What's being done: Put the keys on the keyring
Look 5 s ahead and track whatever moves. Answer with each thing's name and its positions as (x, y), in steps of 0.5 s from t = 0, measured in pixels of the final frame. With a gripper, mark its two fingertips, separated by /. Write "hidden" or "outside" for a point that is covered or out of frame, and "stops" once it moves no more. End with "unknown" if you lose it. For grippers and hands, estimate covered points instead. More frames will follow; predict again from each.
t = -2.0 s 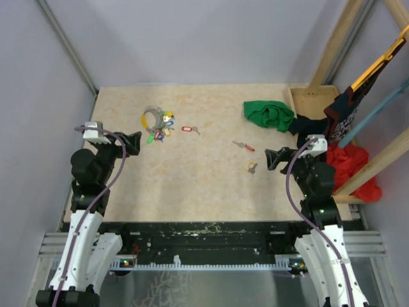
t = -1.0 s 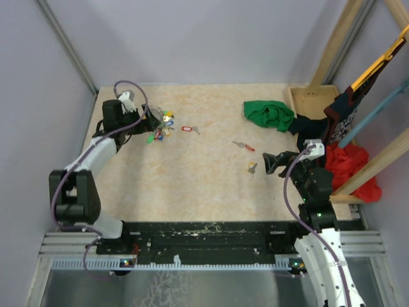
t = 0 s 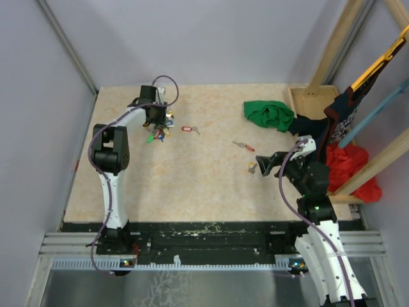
large keyring with coloured tags: (157, 123) (176, 144) (197, 169) (209, 181) (210, 182) (210, 183) (210, 183) (210, 182) (208, 179) (206, 177) (200, 171)
robot's left gripper: (157, 122)/(165, 123) (168, 142)/(173, 142) (194, 172)/(199, 174) (203, 176)/(212, 184) (185, 173)/(197, 177) (186, 175)/(198, 177) (185, 179)/(196, 180) (186, 177)/(196, 176) (193, 172)/(201, 171) (198, 167)/(202, 168) (195, 163)/(195, 163)
robot's right gripper: (257, 156)/(277, 152) (255, 158)/(273, 153) (253, 160)/(270, 155) (240, 169)/(253, 165) (223, 168)/(234, 164) (213, 165)/(221, 161) (210, 166)/(217, 162) (213, 162)/(213, 162) (209, 156)/(209, 155) (208, 155)/(208, 155) (208, 153)/(212, 149)

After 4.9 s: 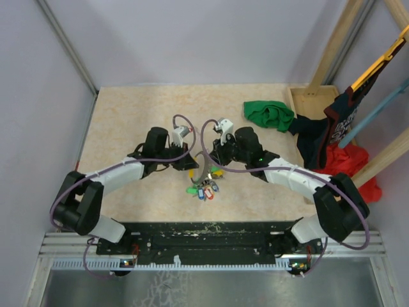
large keyring with coloured tags: (203, 174) (189, 157) (186, 155) (187, 157) (188, 158) stops
robot's left gripper: (198, 165)/(198, 165) (188, 152)/(188, 152) (184, 149)/(184, 149) (186, 151)/(186, 151) (188, 153)/(188, 153) stops
robot's right gripper: (208, 155)/(211, 153) (210, 155)/(218, 146) (206, 159)/(214, 147) (200, 159)/(205, 150) (200, 156)/(202, 153) stops

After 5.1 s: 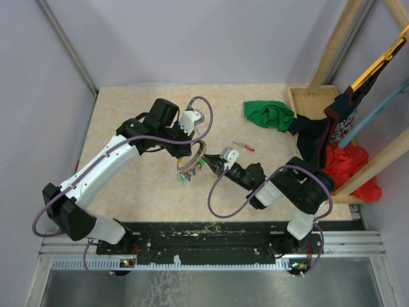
large keyring with coloured tags: (191, 159) (192, 159) (192, 159) (191, 160) (191, 162) (190, 164) (192, 173) (196, 173) stops
robot's left gripper: (191, 154)/(191, 154) (191, 154)/(191, 154) (191, 154)/(191, 154) (191, 154)/(191, 154) (190, 154)/(190, 154) (186, 157)/(187, 158) (180, 165)/(187, 166) (185, 159)/(193, 159) (181, 168)/(190, 170) (188, 162)/(194, 171) (193, 161)/(197, 170)
robot's right gripper: (202, 156)/(203, 155) (201, 157)/(203, 155) (201, 156)/(203, 154) (201, 157)/(202, 155) (201, 156)/(202, 155) (201, 159)/(201, 159) (201, 160)/(201, 160) (200, 163)/(200, 163) stops

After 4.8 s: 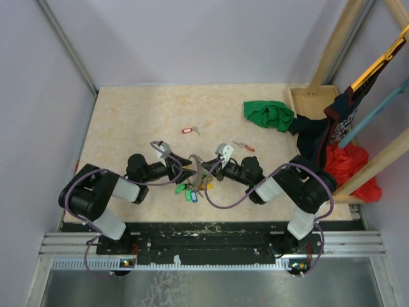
robot's left gripper: (192, 162)/(196, 172) (196, 163)/(198, 170) (199, 167)/(199, 169) (201, 164)/(201, 164) (200, 156)/(200, 156) (196, 161)/(196, 161) (196, 161)/(196, 161) (196, 161)/(196, 161) (198, 164)/(198, 164) stops

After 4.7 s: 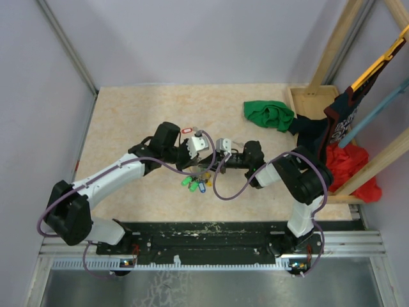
robot's left gripper: (198, 164)/(198, 164) (197, 165)/(197, 165) (187, 157)/(191, 161) (194, 161)/(197, 167) (195, 159)/(198, 164) (199, 160)/(200, 164) (200, 163)/(200, 163) (199, 160)/(199, 160) (202, 158)/(202, 158) (204, 163)/(204, 163) (204, 163)/(204, 163)
robot's right gripper: (198, 165)/(198, 163) (198, 164)/(198, 164) (200, 160)/(200, 160) (200, 159)/(200, 159) (200, 159)/(200, 159) (200, 160)/(200, 160) (200, 161)/(200, 161) (205, 161)/(206, 157) (213, 157)/(217, 152) (215, 161)/(219, 156) (210, 166)/(212, 159)

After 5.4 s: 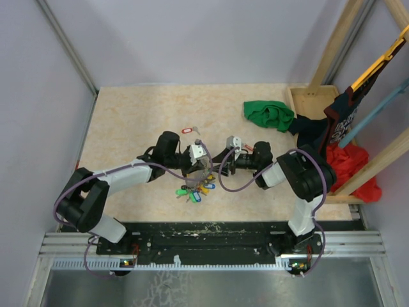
robot's left gripper: (204, 168)/(204, 168) (205, 168)/(205, 168) (205, 170)/(205, 170) (204, 170)/(204, 170) (199, 169)/(200, 173) (194, 166)/(196, 171) (199, 167)/(201, 172) (200, 168)/(202, 172) stops
robot's right gripper: (208, 168)/(209, 161) (206, 171)/(206, 166) (205, 170)/(205, 168) (204, 170)/(204, 170) (203, 169)/(203, 169) (203, 169)/(203, 169) (203, 169)/(203, 169) (203, 169)/(203, 169) (203, 169)/(203, 168) (208, 163)/(210, 157) (213, 169)/(217, 163)

